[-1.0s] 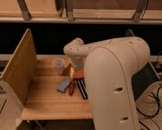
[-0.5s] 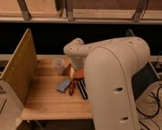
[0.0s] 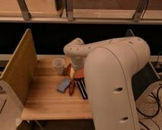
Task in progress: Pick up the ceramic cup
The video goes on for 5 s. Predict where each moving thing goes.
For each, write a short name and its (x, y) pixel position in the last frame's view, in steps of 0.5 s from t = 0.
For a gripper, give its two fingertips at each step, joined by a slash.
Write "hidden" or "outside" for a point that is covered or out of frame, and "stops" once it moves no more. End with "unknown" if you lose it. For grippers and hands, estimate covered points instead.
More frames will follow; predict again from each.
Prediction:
robot's right gripper: (73, 78)/(87, 70) (73, 78)/(87, 70) (73, 78)/(87, 70) (73, 77)/(86, 69) (65, 67)/(76, 57) (65, 66)/(76, 56) (69, 62)/(79, 52) (64, 61)/(73, 51) (62, 61)/(70, 49) (63, 61)/(70, 49) (61, 62)/(68, 51)

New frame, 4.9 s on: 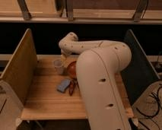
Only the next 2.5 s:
translucent white cup: (59, 67) (59, 67) (59, 67) (56, 65) (55, 61) (52, 66)
robot's right gripper: (62, 62)/(69, 50) (58, 65)/(65, 54) (57, 66)/(61, 60) (58, 61)/(58, 60) (57, 57)/(57, 57) (54, 63)/(54, 63)

